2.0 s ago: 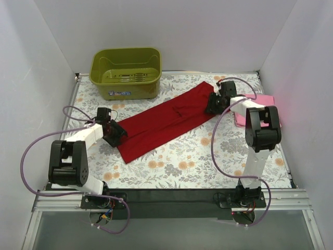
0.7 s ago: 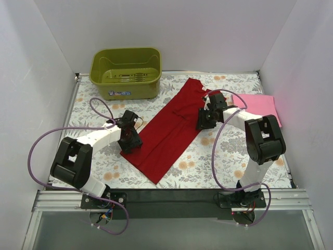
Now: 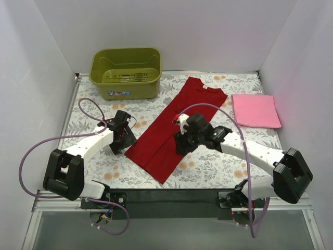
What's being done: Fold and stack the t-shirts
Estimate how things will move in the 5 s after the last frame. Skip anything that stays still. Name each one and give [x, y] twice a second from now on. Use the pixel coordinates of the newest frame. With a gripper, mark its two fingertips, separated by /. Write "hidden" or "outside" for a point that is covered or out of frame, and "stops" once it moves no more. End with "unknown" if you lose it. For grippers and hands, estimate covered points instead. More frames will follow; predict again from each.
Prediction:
red t-shirt: [175, 128] [175, 128] [175, 128] [175, 128] [175, 128] [174, 130] [177, 125] [180, 123] stops
robot's left gripper: [122, 152]/[133, 145] [122, 155]/[133, 150] [124, 154]/[130, 151] [124, 154]/[130, 151] [127, 153]/[129, 152] [121, 151]/[123, 150] [136, 126]/[138, 125] [153, 115]/[155, 115] [157, 116]/[159, 115] [153, 117]/[161, 114] [153, 114]/[162, 111]
robot's right gripper: [176, 152]/[183, 147] [166, 178]/[171, 169] [160, 184]/[163, 174] [158, 186]/[161, 177] [159, 179]/[159, 178] [154, 186]/[154, 185] [176, 149]/[177, 148] [188, 141]/[188, 141] [192, 139]/[192, 139] [192, 141]/[196, 136] [179, 136]/[183, 133]

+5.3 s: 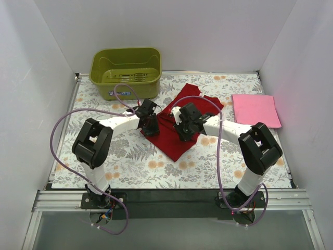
red t-shirt: [181, 122] [181, 122] [181, 122] [181, 123] [180, 129] [177, 135] stops
robot's left gripper: [153, 135]/[159, 134] [153, 135]/[159, 133] [153, 135]/[159, 133] [154, 136]/[159, 134] [151, 161]/[158, 157] [150, 152]/[153, 151] [145, 154]/[147, 153] [139, 151]/[144, 148] [133, 158]/[143, 152] [136, 162]/[148, 156] [138, 165]/[147, 160]
robot's right gripper: [180, 139]/[183, 137] [189, 125]/[192, 123] [158, 118]/[160, 117] [174, 113]/[176, 112] [186, 134]/[187, 133] [181, 159]/[182, 158] [184, 172]/[184, 172] [192, 145]/[192, 145] [196, 144]/[198, 143] [182, 170]/[188, 161] [184, 181]/[188, 171]

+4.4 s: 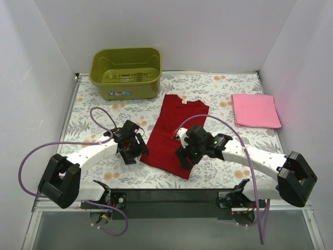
red t-shirt: [176, 136] [176, 136] [176, 136] [176, 138] [177, 140] [173, 144] [170, 146] [174, 144] [177, 142] [179, 140] [180, 139]
robot's left gripper: [136, 162]/[148, 155] [138, 165]/[147, 160] [139, 164]/[147, 160] [140, 164]/[148, 159] [144, 161]/[145, 160] [127, 161]/[129, 160] [133, 137]/[135, 136] [152, 123]/[154, 123] [163, 119]/[165, 118] [170, 115]/[172, 114] [175, 118]/[177, 118]
robot's right gripper: [182, 166]/[189, 158] [183, 181]/[188, 171] [184, 181]/[188, 172] [184, 180]/[186, 174] [183, 178]/[184, 177] [160, 194]/[160, 193] [169, 164]/[169, 164] [185, 155]/[185, 155] [193, 151]/[194, 151] [195, 153]/[195, 152] [201, 152]/[202, 151]

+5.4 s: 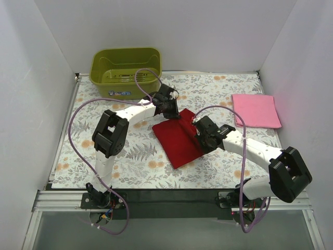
red t-shirt: [181, 138] [182, 138] [180, 145] [179, 152] [175, 154] stops
robot's left gripper: [178, 118]/[180, 117] [169, 114]/[184, 111] [168, 121]/[178, 119] [153, 154]/[162, 149] [147, 143]/[160, 137] [145, 141]/[158, 139] [150, 139]/[160, 138] [153, 138]/[162, 137] [153, 137]/[163, 136] [153, 133]/[164, 132] [156, 136]/[161, 135]
robot's right gripper: [204, 151]/[205, 150] [206, 142]/[214, 140] [196, 146]/[201, 144] [195, 143]/[199, 142] [193, 133]/[199, 131] [198, 141]/[202, 141] [196, 141]/[199, 141] stops

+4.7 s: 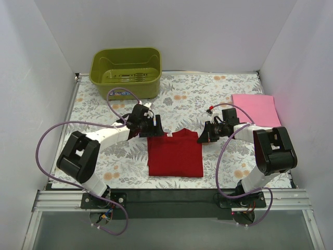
red t-shirt: [175, 154] [175, 153] [175, 152] [174, 151] [174, 151] [174, 150] [171, 144] [171, 142] stops
robot's left gripper: [153, 135]/[164, 134] [159, 136]/[160, 136] [154, 130]/[156, 130] [147, 142]/[148, 141] [136, 135]/[151, 129] [150, 140]/[155, 138] [147, 131]/[152, 127] [154, 139]/[163, 135] [154, 155]/[158, 152] [152, 155]/[157, 152] [156, 144]/[172, 141]
robot's right gripper: [197, 141]/[198, 141] [197, 140]/[198, 140] [197, 134]/[198, 134] [190, 132]/[191, 132] [189, 126]/[197, 123] [183, 131]/[186, 130] [183, 128]/[186, 127] [171, 143]/[173, 142] [172, 157]/[173, 157] [188, 160]/[189, 161] [193, 140]/[200, 140]

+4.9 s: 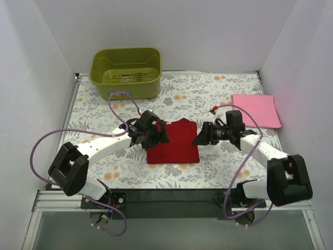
red t-shirt: [173, 142] [173, 142] [173, 142] [173, 142] [173, 143] [179, 140] [206, 124] [226, 113] [234, 110] [243, 109] [249, 110]
robot's left gripper: [154, 146]/[169, 141] [185, 151]/[199, 157] [192, 155]/[197, 158] [191, 156]/[193, 158] [192, 154]/[194, 155] [192, 153]/[195, 155] [163, 122]/[183, 123] [122, 135]/[142, 132] [122, 135]/[142, 132] [123, 136]/[142, 132] [123, 138]/[143, 135]
robot's right gripper: [192, 143]/[198, 142] [216, 142]/[232, 145] [218, 144]/[234, 150] [201, 144]/[211, 151] [185, 140]/[193, 146] [187, 144]/[188, 145] [208, 121]/[209, 121] [243, 98]/[243, 97] [253, 94]/[254, 94] [263, 96]/[264, 96] [268, 110]/[269, 109]

